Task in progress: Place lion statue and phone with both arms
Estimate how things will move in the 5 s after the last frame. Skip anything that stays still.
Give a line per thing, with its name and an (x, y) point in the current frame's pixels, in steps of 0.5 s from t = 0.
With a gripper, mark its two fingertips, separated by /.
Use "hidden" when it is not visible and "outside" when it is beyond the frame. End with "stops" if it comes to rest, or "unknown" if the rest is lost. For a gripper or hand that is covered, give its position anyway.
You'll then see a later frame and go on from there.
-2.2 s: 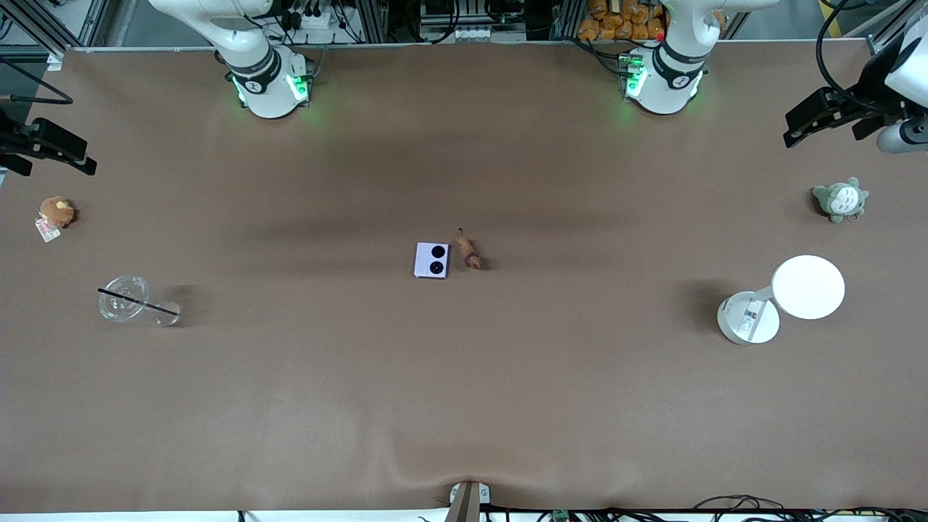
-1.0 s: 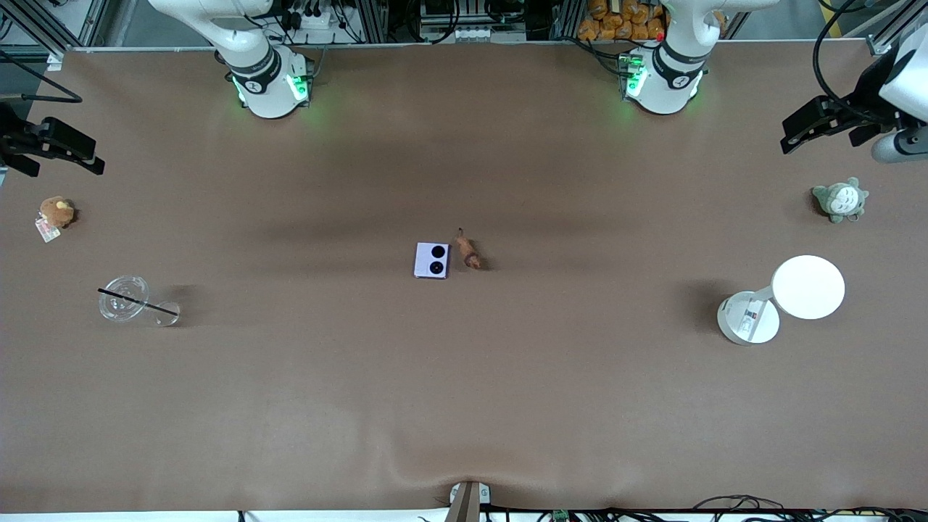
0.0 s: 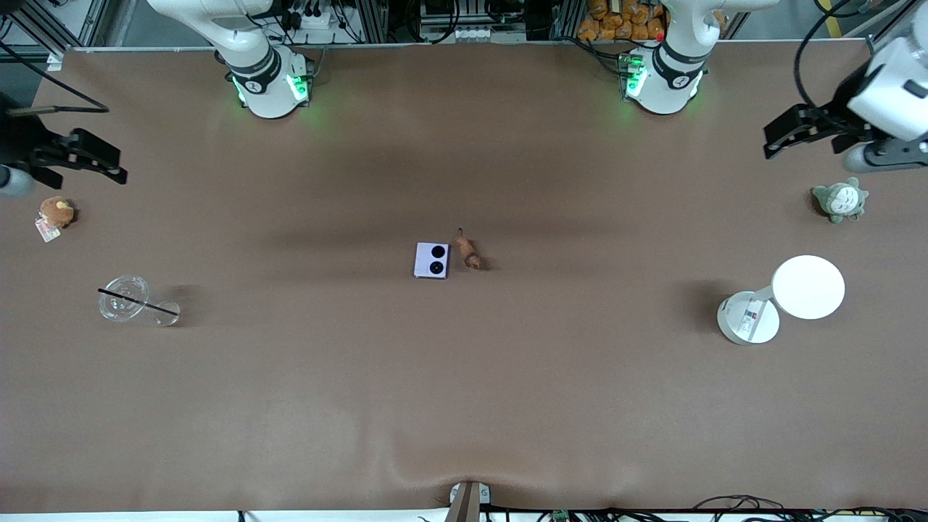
robot's left gripper: (767, 156)/(829, 151) (652, 183)/(708, 182) (543, 221)/(590, 213) (485, 243)/(522, 228) (457, 249)/(489, 232) (462, 255)/(479, 245) (482, 278)/(493, 271) (548, 311)/(562, 306) (592, 322)/(605, 318) (631, 327)/(645, 325) (668, 330)/(682, 330)
robot's right gripper: (67, 185)/(127, 180) (159, 212)/(213, 202) (240, 227)/(290, 217) (261, 252)/(308, 245) (248, 268)/(293, 263) (251, 304)/(295, 301) (277, 310)/(317, 312) (372, 265)/(412, 265) (402, 267)/(439, 266) (410, 263)/(446, 264) (409, 263)/(445, 264)

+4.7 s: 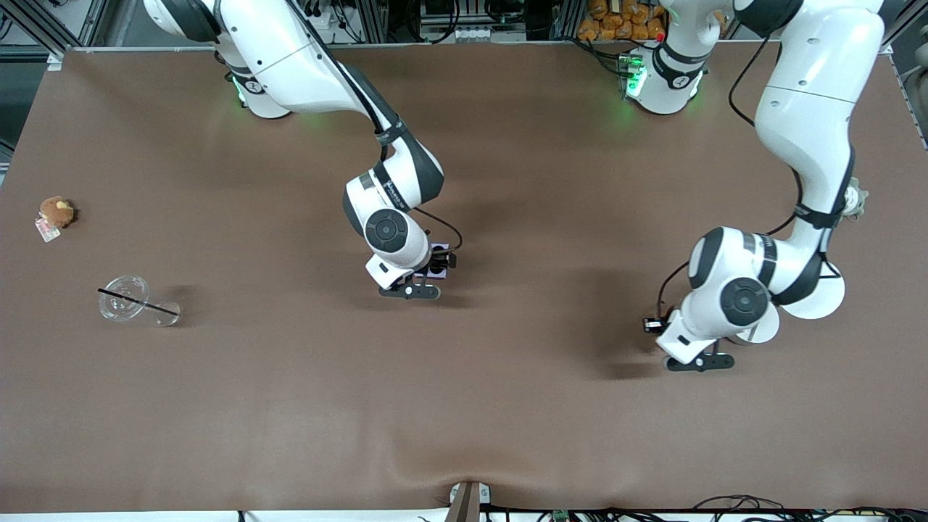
lavender flip phone: (431, 260) (431, 260) (431, 260) (424, 266) (344, 292) (266, 321) (215, 339) (208, 332) stops
robot's left gripper: (656, 331)/(670, 330) (674, 328)/(688, 328) (685, 318)/(699, 319) (690, 317)/(706, 317) (692, 319)/(734, 318) (722, 286)/(775, 284) (758, 274)/(816, 269) (780, 248)/(844, 242) (792, 221)/(857, 214) (779, 192)/(845, 187) (756, 157)/(820, 152)
robot's right gripper: (409, 263)/(445, 264) (411, 262)/(447, 264) (415, 262)/(450, 263) (412, 266)/(443, 268) (329, 290)/(364, 295) (236, 332)/(272, 332) (198, 345)/(233, 343) (193, 333)/(226, 333) (190, 329)/(227, 329) (179, 338)/(218, 337) (117, 309)/(167, 303)

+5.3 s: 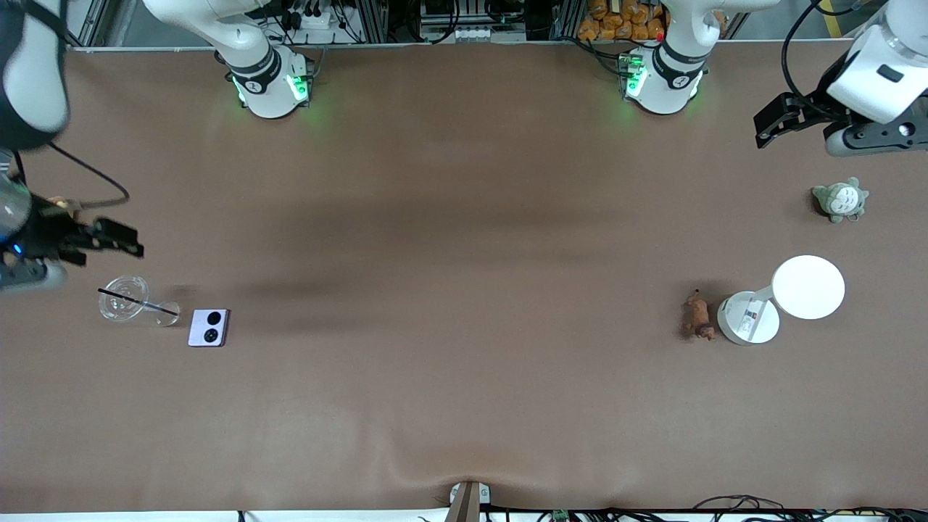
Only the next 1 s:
robot's right gripper: (89, 261)/(142, 253) (80, 213)/(136, 203) (67, 190)/(125, 185)

